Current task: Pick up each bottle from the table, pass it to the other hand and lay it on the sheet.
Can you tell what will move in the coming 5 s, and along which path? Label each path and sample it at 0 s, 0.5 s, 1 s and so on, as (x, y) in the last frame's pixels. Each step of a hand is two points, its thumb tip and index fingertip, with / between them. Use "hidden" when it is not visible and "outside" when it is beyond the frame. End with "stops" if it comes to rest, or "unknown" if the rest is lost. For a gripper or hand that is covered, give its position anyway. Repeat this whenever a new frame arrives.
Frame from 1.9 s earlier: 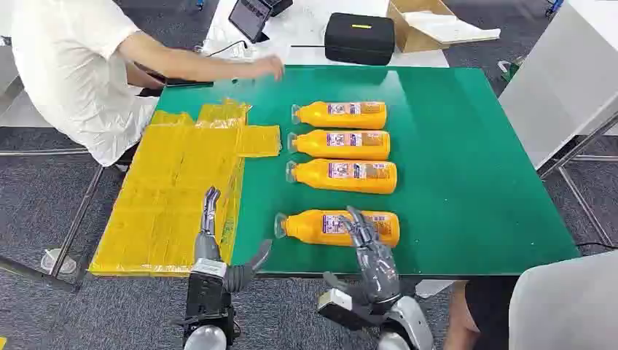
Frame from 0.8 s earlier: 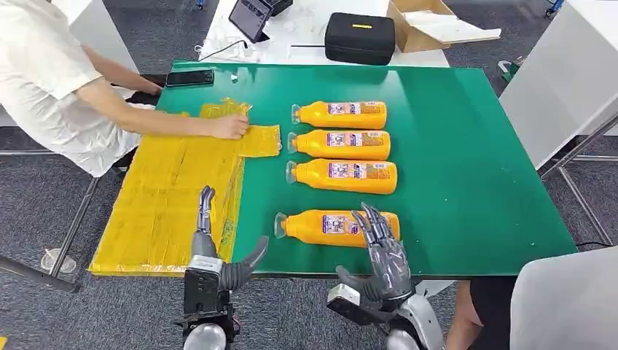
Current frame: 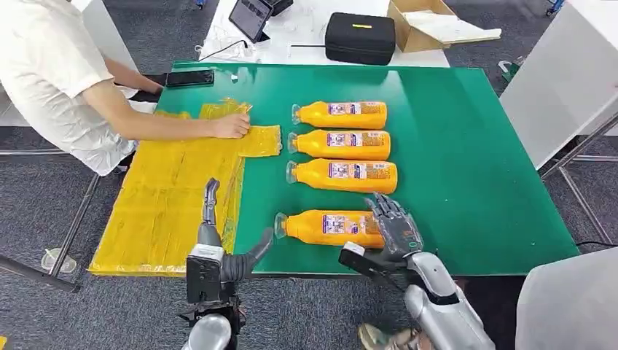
orange bottle: (339, 227) (331, 219) (330, 211) (330, 213) (320, 213) (306, 223) (284, 234) (257, 241) (241, 237) (221, 232) (200, 227)
left robot hand: (270, 230)/(214, 180) (275, 229)/(220, 179) (278, 231)/(225, 180) (279, 238)/(227, 184) (264, 240)/(210, 191) (254, 250)/(212, 208) (255, 257)/(221, 216) (263, 256)/(239, 210) (254, 251)/(236, 202) (238, 243)/(212, 203) (221, 236)/(188, 204)
right robot hand: (351, 249)/(366, 199) (346, 235)/(360, 190) (346, 230)/(354, 197) (347, 231)/(354, 202) (341, 242)/(346, 209) (327, 259)/(334, 219) (307, 274)/(313, 228) (284, 281)/(286, 231) (280, 277)/(289, 225) (293, 267)/(316, 214) (307, 258)/(343, 204)
human hand on the right: outside (616, 108)/(607, 100) (614, 101)/(589, 95) (615, 86)/(586, 87) (614, 81)/(606, 64) outside outside outside outside outside outside

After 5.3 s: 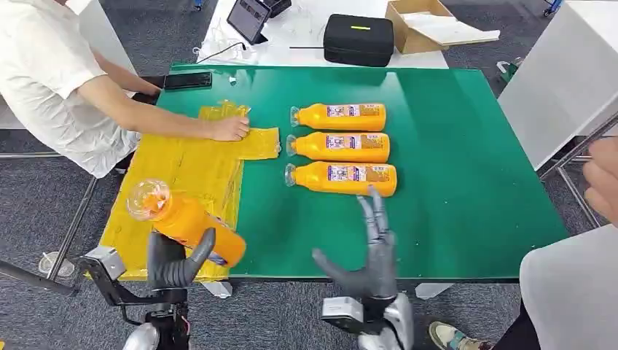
orange bottle: (188, 224) (196, 224) (203, 224) (210, 223) (215, 222) (218, 221) (218, 215) stops
left robot hand: (211, 231)/(174, 205) (216, 235)/(191, 205) (220, 238)/(209, 204) (224, 242)/(227, 204) (232, 242)/(237, 195) (235, 241)/(241, 191) (235, 240)/(240, 189) (236, 239)/(238, 189) (240, 240)/(238, 188) (252, 239)/(237, 185) (264, 242)/(233, 185)
right robot hand: (315, 252)/(359, 197) (320, 247)/(370, 193) (324, 241)/(381, 188) (329, 235)/(392, 184) (325, 236)/(384, 184) (323, 236)/(379, 184) (323, 238)/(378, 185) (323, 240)/(378, 186) (324, 242)/(378, 189) (325, 248)/(379, 195) (341, 253)/(384, 201)
human hand on the left: (244, 118)/(249, 127) (245, 118)/(249, 127) (245, 119)/(250, 127) (245, 119)/(250, 127) (247, 120)/(252, 128) (248, 120)/(253, 129) (248, 119)/(252, 128) (246, 119)/(251, 128) (245, 119)/(250, 128) (243, 118)/(248, 127) (267, 136)/(269, 148)
human hand on the right: (604, 143)/(589, 153) (583, 144)/(567, 154) (562, 146)/(545, 156) (541, 147)/(522, 158) (534, 155)/(517, 167) (543, 129)/(526, 143) (552, 114)/(535, 127) outside outside outside outside

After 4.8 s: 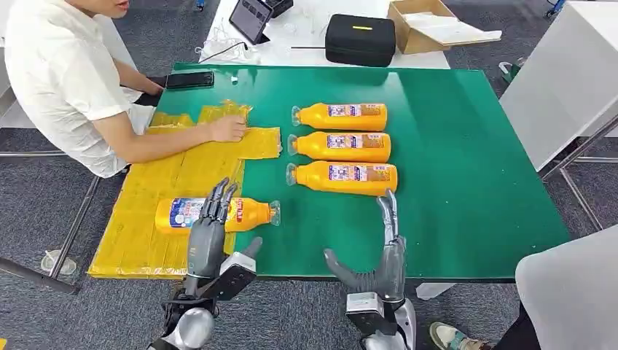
orange bottle: (216, 215) (216, 215) (216, 215) (216, 215) (213, 200) (202, 141) (205, 128) (208, 116) (210, 108) stops
orange bottle: (343, 177) (343, 177) (351, 212) (353, 222) (354, 217) (352, 212) (350, 209) (348, 207) (347, 205) (347, 207) (341, 206)
left robot hand: (259, 239)/(236, 184) (271, 246)/(230, 188) (271, 244)/(229, 186) (279, 241)/(234, 181) (287, 239)/(242, 179) (290, 233)/(245, 173) (292, 230)/(247, 170) (294, 227)/(248, 167) (295, 225)/(249, 165) (265, 241)/(229, 198) (244, 244)/(212, 205)
right robot hand: (326, 251)/(380, 199) (362, 254)/(391, 203) (371, 249)/(393, 199) (373, 244)/(393, 194) (376, 236)/(395, 189) (372, 223)/(390, 183) (370, 220)/(384, 184) (368, 217)/(379, 186) (368, 215)/(376, 187) (373, 229)/(380, 197) (369, 239)/(377, 201)
human hand on the left: (241, 117)/(246, 127) (305, 165)/(303, 180) (318, 199)/(314, 215) (302, 211)/(295, 229) (232, 186)/(222, 208) (228, 137)/(218, 153) (222, 142)/(219, 156) (216, 146)/(220, 159) stops
human hand on the right: outside outside outside outside (614, 53)/(593, 41) (604, 65)/(584, 54) (606, 64)/(585, 55) (609, 63)/(587, 56) (615, 58)/(603, 43) outside outside

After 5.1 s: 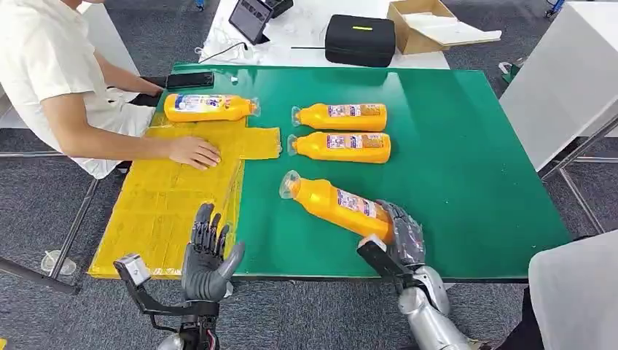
orange bottle: (340, 206) (302, 209) (269, 219) (252, 223) (244, 221) (234, 215) (214, 213) (187, 213) (209, 220) (221, 220) (219, 213)
left robot hand: (240, 244)/(209, 205) (255, 246)/(224, 204) (262, 245)/(231, 202) (262, 240)/(234, 195) (260, 234)/(231, 192) (255, 225)/(228, 190) (239, 222)/(206, 191) (215, 221)/(173, 193) (225, 236)/(213, 200) (235, 239)/(238, 198) (239, 231)/(241, 191)
right robot hand: (368, 241)/(376, 202) (337, 245)/(341, 200) (308, 252)/(309, 205) (291, 256)/(291, 209) (281, 256)/(284, 205) (266, 257)/(278, 195) (283, 262)/(301, 196) (322, 264)/(343, 196) (327, 257)/(347, 187) (323, 255)/(340, 184) (319, 257)/(332, 189)
human hand on the right: outside outside outside outside outside outside outside (612, 158)/(596, 174) (590, 151)/(573, 165) (573, 148)/(555, 161) (563, 148)/(545, 163)

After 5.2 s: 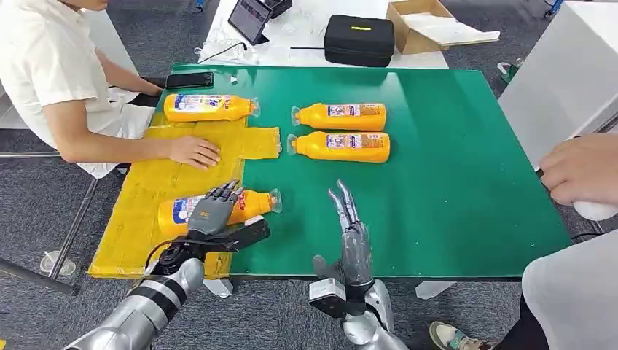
orange bottle: (218, 211) (218, 213) (218, 213) (218, 213) (218, 213) (218, 213) (218, 213) (218, 213) (217, 173) (215, 133) (213, 136)
orange bottle: (341, 146) (341, 146) (341, 146) (341, 146) (342, 153) (348, 183) (345, 200) (343, 218) (342, 211) (341, 205) (342, 201)
left robot hand: (241, 227)/(242, 188) (241, 228)/(243, 188) (246, 234)/(249, 190) (254, 240)/(248, 190) (261, 242)/(239, 188) (263, 244)/(225, 190) (271, 240)/(233, 185) (279, 237)/(240, 180) (287, 236)/(250, 178) (295, 236)/(260, 176) (295, 237)/(259, 177)
right robot hand: (317, 258)/(329, 190) (313, 261)/(326, 194) (312, 268)/(323, 201) (333, 266)/(339, 203) (357, 258)/(363, 201) (349, 254)/(376, 198) (357, 247)/(376, 194) (365, 241)/(375, 190) (357, 232)/(368, 190) (350, 222)/(362, 189) (355, 216)/(364, 186)
human hand on the left: (211, 145)/(220, 158) (211, 145)/(220, 158) (210, 145)/(219, 157) (249, 143)/(252, 155) (303, 149)/(297, 161) (306, 182)/(302, 197) (284, 182)/(285, 203) (262, 182)/(267, 208) (243, 165)/(246, 183) (224, 148)/(225, 159) (173, 162)/(182, 174)
human hand on the right: (559, 148)/(541, 163) (590, 133)/(574, 146) outside outside outside outside outside (617, 58)/(599, 44) (608, 73)/(589, 60) (600, 88)/(578, 75) outside

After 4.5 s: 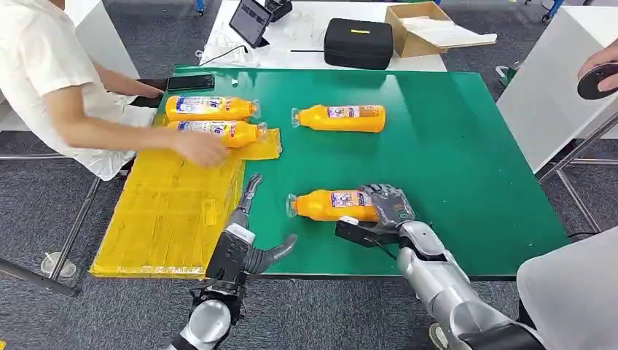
orange bottle: (341, 205) (342, 201) (335, 204) (302, 217) (274, 224) (257, 227) (239, 230) (234, 229) (213, 220) (185, 215) (187, 212)
left robot hand: (295, 236)/(260, 176) (295, 237)/(259, 177) (281, 248)/(246, 202) (276, 259)/(244, 219) (277, 255)/(248, 214) (273, 246)/(248, 207) (268, 237)/(248, 199) (259, 233)/(241, 202) (239, 227)/(206, 199) (210, 228)/(185, 192) (207, 227)/(198, 187)
right robot hand: (350, 222)/(362, 189) (355, 216)/(364, 186) (355, 227)/(359, 195) (328, 246)/(329, 205) (299, 256)/(299, 211) (280, 262)/(280, 215) (261, 268)/(261, 219) (259, 277)/(259, 215) (279, 257)/(299, 195) (325, 231)/(371, 176) (336, 226)/(388, 174)
human hand on the left: (224, 148)/(225, 159) (173, 162)/(182, 174) (151, 166)/(165, 179) (151, 164)/(164, 177) (150, 163)/(163, 177) (150, 163)/(163, 176) (150, 162)/(163, 176) (150, 162)/(163, 176) (150, 162)/(163, 176) (148, 160)/(157, 171) (147, 158)/(154, 168)
human hand on the right: (600, 88)/(578, 75) outside outside outside outside outside outside outside (586, 153)/(571, 177) (555, 144)/(539, 164) (537, 143)/(521, 161)

